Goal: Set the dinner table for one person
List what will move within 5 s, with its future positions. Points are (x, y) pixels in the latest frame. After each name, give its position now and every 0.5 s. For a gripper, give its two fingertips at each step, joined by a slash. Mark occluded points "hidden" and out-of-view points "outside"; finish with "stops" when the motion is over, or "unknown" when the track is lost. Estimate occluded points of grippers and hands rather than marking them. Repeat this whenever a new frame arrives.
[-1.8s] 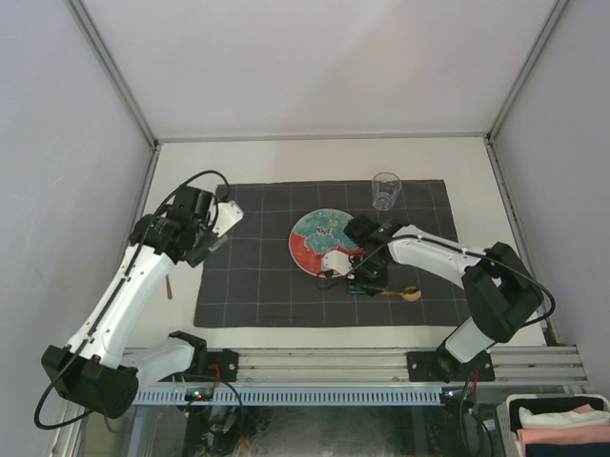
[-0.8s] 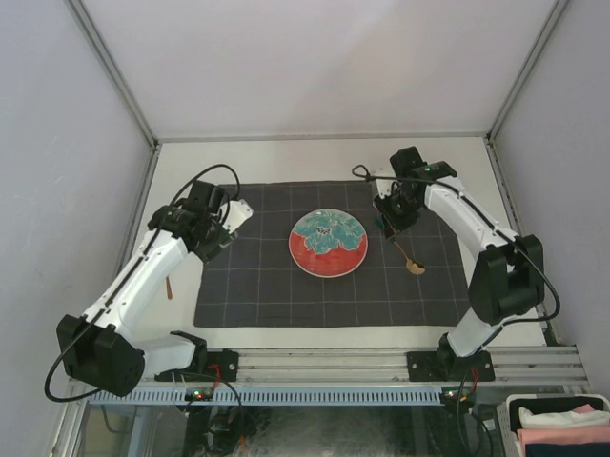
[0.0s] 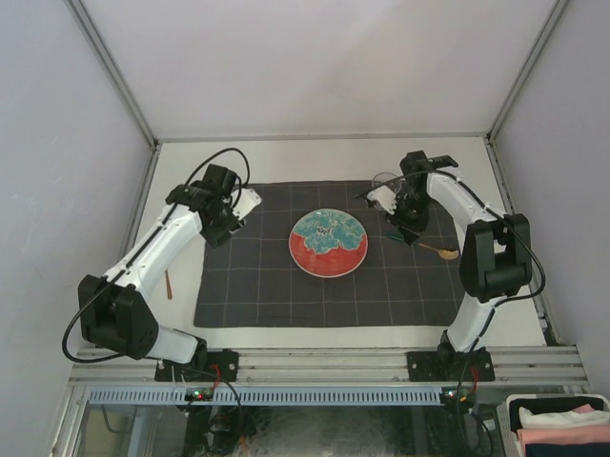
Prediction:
gold spoon with green handle: (424, 246) (426, 232) (412, 235) (416, 238) (411, 239) stops
left gripper: (210, 241)/(234, 233) (211, 232)/(234, 225) (209, 231)/(232, 225) (206, 228)/(228, 221) (206, 228)/(228, 221) (206, 227)/(228, 221) (207, 227)/(229, 220) (218, 222)/(240, 215) (227, 212)/(248, 204) (241, 209)/(261, 197) (236, 210)/(255, 197)
right gripper: (412, 239)/(409, 245) (415, 232)/(416, 238) (402, 238)/(406, 243) (408, 243)/(412, 247) (402, 242)/(412, 248) (391, 233)/(410, 240) (392, 214)/(414, 208) (375, 207)/(388, 207) (367, 204)/(381, 201) (389, 216)/(393, 231) (398, 226)/(394, 248)

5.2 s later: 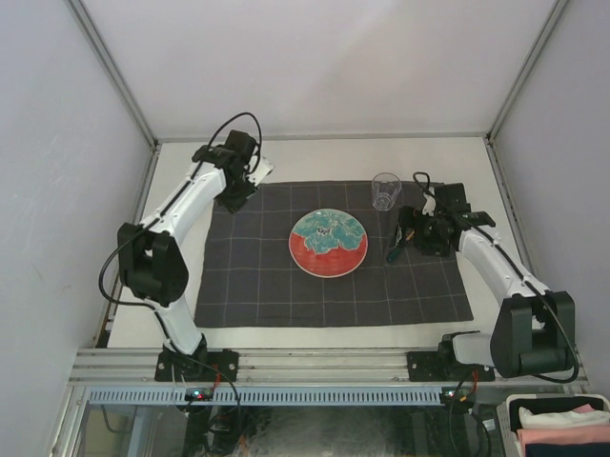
left gripper: (231, 210)/(250, 198) (220, 220)/(241, 208) (216, 213)/(237, 200) (214, 214)/(235, 201) (214, 214)/(235, 201) (214, 215)/(235, 202) stops
right gripper: (398, 229)/(392, 251) (387, 235)/(410, 247) (388, 232)/(412, 244) (389, 234)/(413, 247) (391, 236)/(415, 251) (387, 226)/(411, 238) (386, 233)/(408, 242) (390, 241)/(407, 249) (397, 243)/(406, 248) stops

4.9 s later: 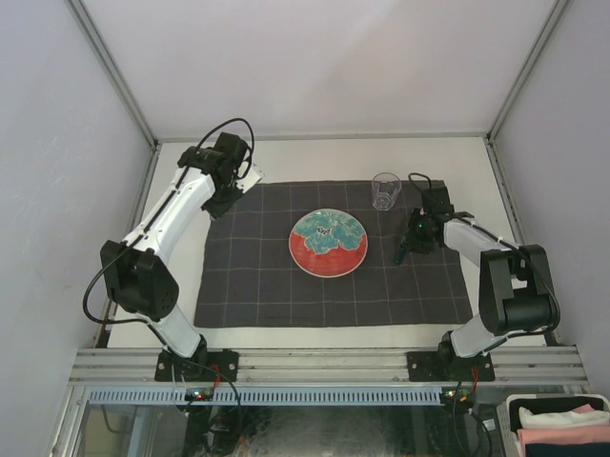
gold spoon with green handle: (411, 238) (411, 238) (411, 238) (411, 238) (409, 237) (407, 238) (409, 238) (415, 228) (420, 217) (418, 229) (406, 236)
left gripper: (213, 219)/(234, 205) (213, 219)/(234, 206) (215, 220)/(234, 207) (215, 220)/(234, 208) (216, 220)/(234, 208) (217, 219)/(232, 209) (217, 217)/(230, 210) (218, 217)/(228, 211) (218, 216)/(227, 212) (218, 217)/(227, 213) (217, 224)/(226, 220)
right gripper: (401, 245)/(408, 248) (398, 237)/(408, 241) (400, 240)/(409, 243) (402, 242)/(409, 244) (403, 244)/(409, 246) (403, 246)/(409, 248) (404, 246)/(410, 248) (411, 237)/(417, 238) (418, 229)/(424, 229) (417, 241)/(422, 240) (405, 248)/(410, 247)

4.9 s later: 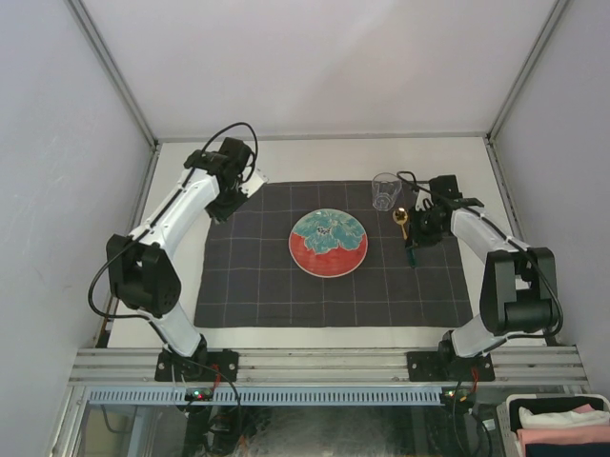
gold spoon with green handle: (406, 236) (403, 239) (405, 243) (408, 246) stops
left gripper: (217, 224)/(226, 220) (217, 225)/(226, 221) (217, 224)/(226, 221) (217, 224)/(226, 220) (217, 224)/(226, 220) (217, 224)/(226, 220) (217, 224)/(226, 220) (218, 220)/(227, 217) (220, 209)/(231, 209) (207, 197)/(225, 201) (147, 222)/(183, 226)
right gripper: (406, 248)/(411, 247) (401, 250)/(407, 250) (404, 254)/(409, 253) (406, 257)/(411, 256) (408, 259)/(413, 258) (408, 259)/(413, 258) (408, 259)/(413, 258) (408, 250)/(424, 251) (412, 227)/(447, 229) (437, 204)/(474, 207) (433, 210)/(471, 211)

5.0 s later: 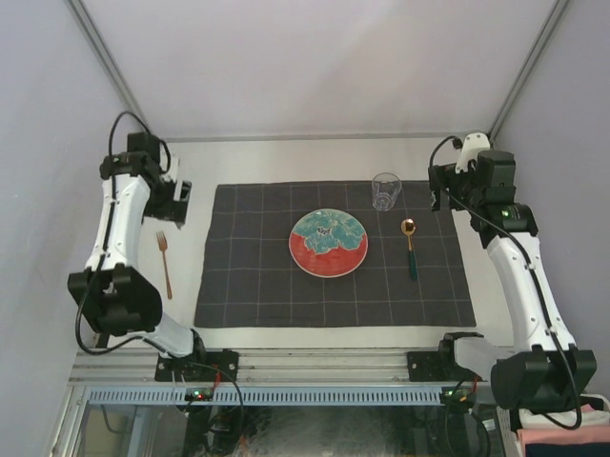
copper fork: (165, 264) (165, 264) (165, 264) (165, 264) (165, 264) (165, 264) (165, 264) (164, 261) (165, 253) (174, 241) (201, 234)
left gripper: (142, 224)/(179, 228) (151, 255)/(188, 253) (143, 271)/(179, 266) (148, 280)/(180, 276) (154, 285)/(180, 282) (162, 282)/(176, 280) (165, 275)/(169, 274) (163, 273)/(168, 272) (164, 265)/(169, 264) (173, 252)/(177, 251) (199, 246)/(203, 245)
right gripper: (433, 210)/(471, 211) (424, 187)/(461, 186) (406, 190)/(441, 183) (396, 190)/(431, 182) (392, 191)/(425, 181) (388, 194)/(422, 183) (386, 196)/(419, 185) (383, 200)/(416, 188) (382, 206)/(414, 194) (383, 211)/(415, 198) (386, 214)/(419, 201)

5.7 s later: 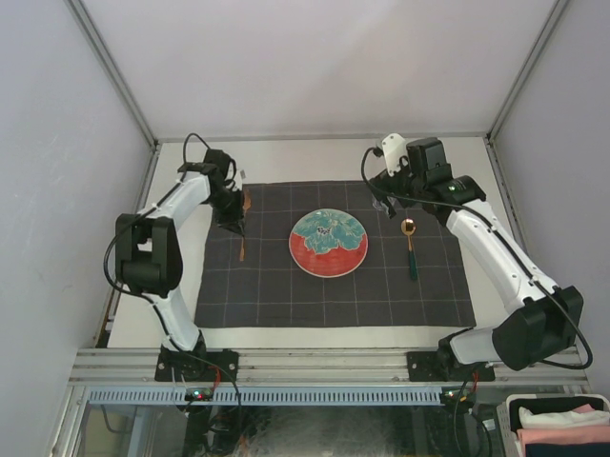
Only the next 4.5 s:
copper fork: (244, 225) (255, 239) (256, 245) (259, 251) (262, 255) (263, 258) (264, 253) (262, 249) stops
left gripper: (241, 236)/(245, 236) (251, 251)/(255, 251) (252, 257)/(256, 257) (256, 263)/(260, 263) (259, 266)/(263, 266) (260, 269)/(264, 269) (260, 264)/(264, 264) (259, 259)/(263, 259) stops
right gripper: (392, 217)/(425, 206) (400, 216)/(433, 207) (406, 213)/(440, 205) (406, 215)/(441, 206) (412, 216)/(447, 208) (414, 218)/(450, 210) stops

